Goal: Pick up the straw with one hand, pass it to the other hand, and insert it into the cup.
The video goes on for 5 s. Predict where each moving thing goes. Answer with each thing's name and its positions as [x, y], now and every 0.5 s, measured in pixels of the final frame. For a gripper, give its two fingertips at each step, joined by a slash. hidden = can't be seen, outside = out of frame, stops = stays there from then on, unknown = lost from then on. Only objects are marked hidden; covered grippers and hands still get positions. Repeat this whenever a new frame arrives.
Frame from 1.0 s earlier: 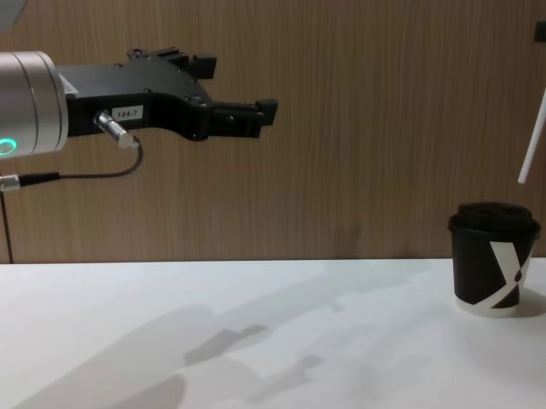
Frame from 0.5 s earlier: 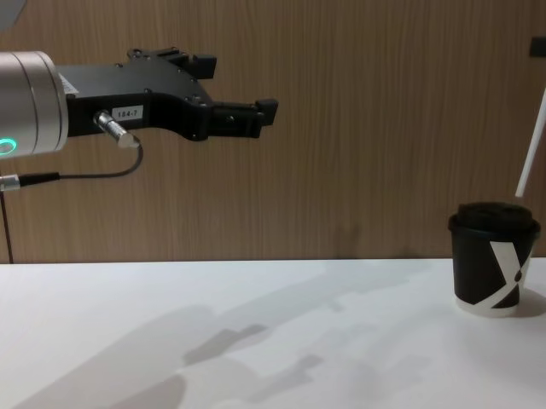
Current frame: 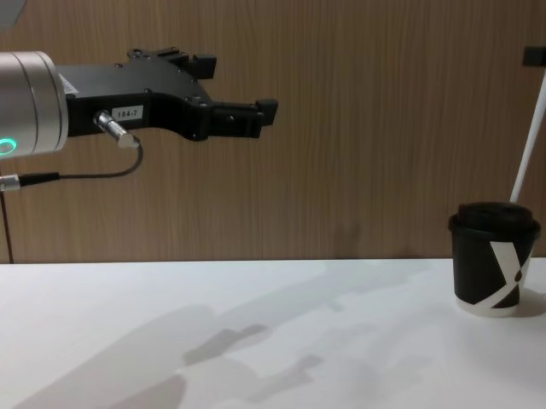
white straw: [539, 107] [536, 117] [533, 125] [516, 207] stops
left gripper: [272, 112]/[211, 66] [272, 112]/[211, 66] [272, 112]/[211, 66] [272, 112]/[211, 66] [272, 111]/[210, 65] [270, 102]/[208, 56] [275, 77]/[212, 28] [292, 54]/[227, 5] [308, 53]/[242, 4] [321, 77]/[260, 23] [329, 92]/[271, 34]
right gripper: [527, 57]/[530, 55] [524, 67]/[526, 66] [520, 74]/[523, 73] [508, 78]/[523, 76] [501, 78]/[524, 76] [496, 74]/[526, 70] [490, 67]/[527, 57] [489, 52]/[528, 31] [487, 39]/[526, 15] [485, 22]/[527, 6] [485, 12]/[527, 0]

